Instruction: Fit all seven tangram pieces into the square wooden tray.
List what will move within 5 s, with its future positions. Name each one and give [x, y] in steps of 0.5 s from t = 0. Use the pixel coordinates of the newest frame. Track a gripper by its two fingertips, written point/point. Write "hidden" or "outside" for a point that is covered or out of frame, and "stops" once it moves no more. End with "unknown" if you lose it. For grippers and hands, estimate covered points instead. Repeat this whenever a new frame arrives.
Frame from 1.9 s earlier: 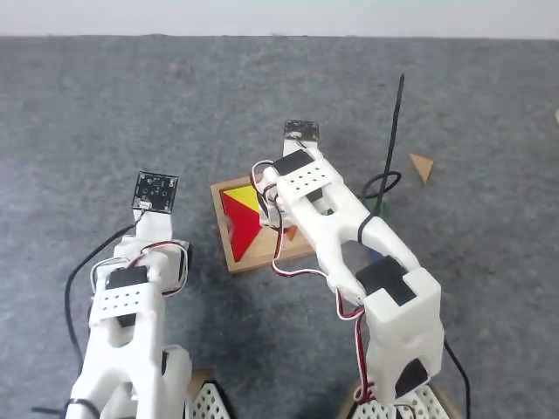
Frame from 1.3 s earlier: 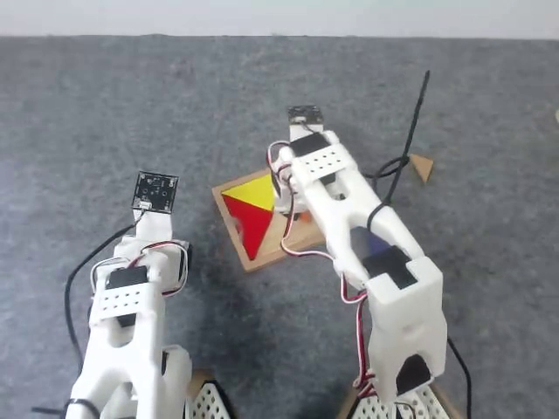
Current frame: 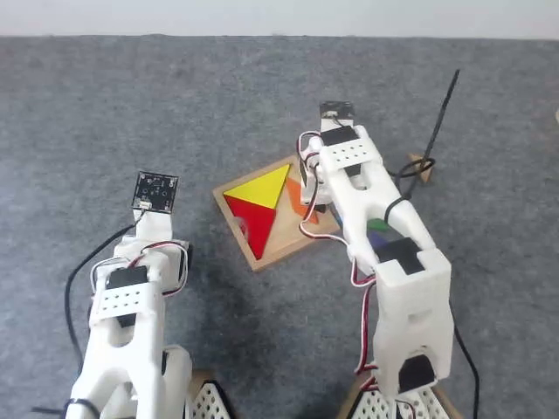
square wooden tray: [274, 210] [274, 210] [273, 210] [273, 210] [273, 210] [273, 210] [273, 210] [273, 210] [273, 210] [273, 210] [262, 213]
large red triangle: [252, 222] [252, 222] [252, 222] [252, 222] [252, 222] [252, 221] [252, 221] [252, 221] [252, 221] [252, 222] [240, 221]
orange parallelogram: [301, 201] [294, 199] [288, 197] [288, 195] [287, 190] [287, 188] [287, 189] [287, 189] [287, 189] [286, 189] [280, 194]
small blue triangle: [341, 210] hidden hidden hidden hidden hidden hidden hidden hidden [337, 198] hidden
right gripper: [318, 209]/[328, 209] [308, 205]/[318, 204] [301, 202]/[311, 200] [304, 201]/[313, 200] [302, 196]/[312, 194] [302, 195]/[312, 193] [299, 209]/[307, 209] [317, 209]/[326, 207] [338, 204]/[348, 203] [342, 181]/[352, 179] [324, 197]/[334, 195]

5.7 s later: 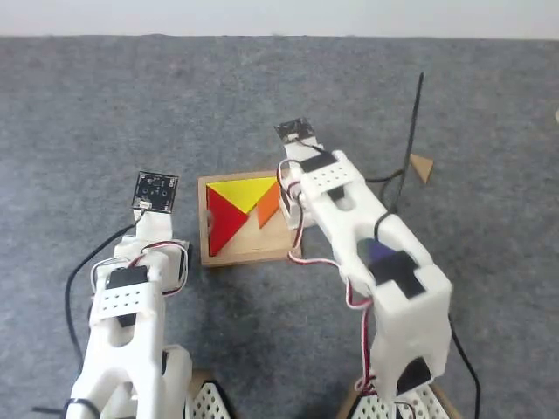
left gripper: [177, 255]/[187, 255] [175, 245]/[184, 245] [170, 240]/[180, 240] stops
right gripper: [299, 219]/[308, 216] [296, 220]/[306, 216] [284, 216]/[295, 212] [265, 213]/[280, 207] [263, 216]/[281, 209] [260, 216]/[280, 208] [258, 215]/[279, 207] [260, 210]/[282, 203] [263, 206]/[284, 200] [263, 203]/[284, 199] [261, 196]/[282, 192]

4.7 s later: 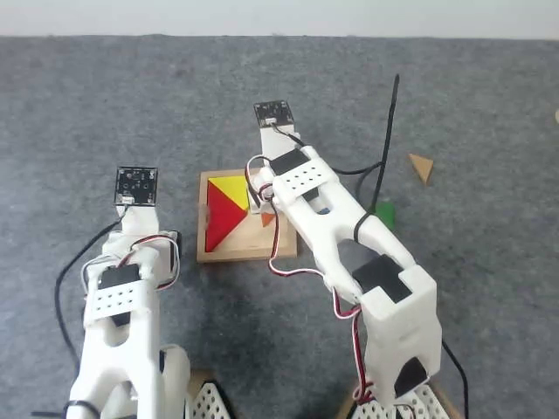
square wooden tray: [247, 215] [247, 207] [251, 204] [257, 208] stops
large red triangle: [221, 215] [221, 210] [224, 207] [231, 209] stops
large yellow triangle: [245, 188] [244, 181] [247, 178] [253, 182] stops
orange parallelogram: [273, 202] [270, 192] [271, 192] [271, 214] [271, 214] [273, 215] [276, 216] [277, 218] [285, 210] [363, 193] hidden
left gripper: [167, 241]/[176, 241] [167, 241]/[176, 241] [167, 241]/[176, 241] [167, 241]/[176, 241] [167, 241]/[176, 241] [167, 241]/[176, 241] [168, 241]/[177, 241] [169, 242]/[179, 242] [169, 242]/[179, 242] [167, 237]/[176, 237] [184, 225]/[191, 225]
right gripper: [263, 202]/[284, 199] [261, 193]/[281, 189] [262, 189]/[282, 185] [263, 192]/[283, 188] [261, 207]/[282, 201] [262, 216]/[284, 209] [265, 217]/[286, 212] [264, 220]/[285, 214] [275, 212]/[295, 207] [353, 193]/[372, 187] [379, 209]/[398, 202]

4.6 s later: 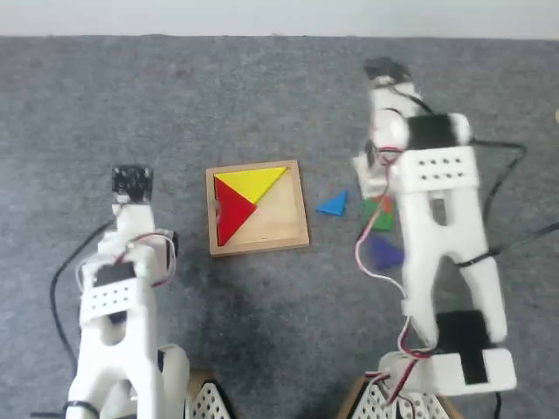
orange parallelogram: [382, 189] hidden [390, 208] [357, 236] [334, 258] [335, 260] [334, 262] [334, 261] hidden [338, 244] [337, 239]
left gripper: [167, 236]/[176, 236] [189, 222]/[195, 222] [210, 223]/[215, 223] [214, 224]/[218, 223] stops
right gripper: [372, 189]/[391, 182] [381, 214]/[400, 207] [383, 216]/[402, 208] [351, 244]/[368, 233] [334, 263]/[352, 251] [348, 260]/[367, 249] [347, 262]/[364, 251] [330, 274]/[347, 260] [328, 274]/[345, 259] [342, 258]/[357, 243] [340, 249]/[354, 235]

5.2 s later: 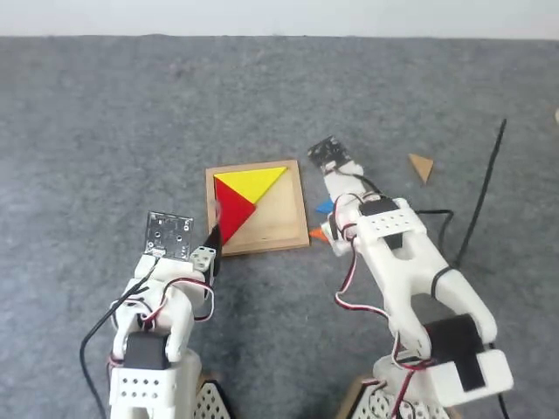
orange parallelogram: [336, 237] [335, 238] [344, 236] [391, 239] [392, 245] [393, 250] [387, 255] [367, 259] [358, 254] [339, 237] [316, 218]
right gripper: [339, 246]/[353, 231] [332, 249]/[346, 234] [339, 240]/[356, 229] [383, 236]/[402, 235] [382, 240]/[401, 239] [382, 244]/[401, 242] [375, 250]/[395, 247] [355, 258]/[376, 253] [348, 252]/[368, 248] [330, 237]/[350, 232] [307, 218]/[327, 213]

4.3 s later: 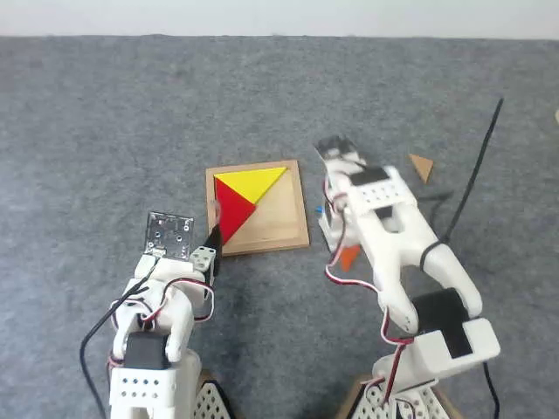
orange parallelogram: [348, 245] [325, 226] [302, 206] [284, 190] [284, 191] stops
right gripper: [339, 244]/[359, 239] [316, 226]/[336, 221] [294, 207]/[313, 202] [276, 192]/[295, 188] [277, 193]/[296, 189] [277, 192]/[297, 187] [279, 183]/[299, 179] [282, 188]/[299, 184] [285, 182]/[302, 178] [333, 152]/[351, 146] [389, 192]/[408, 183]

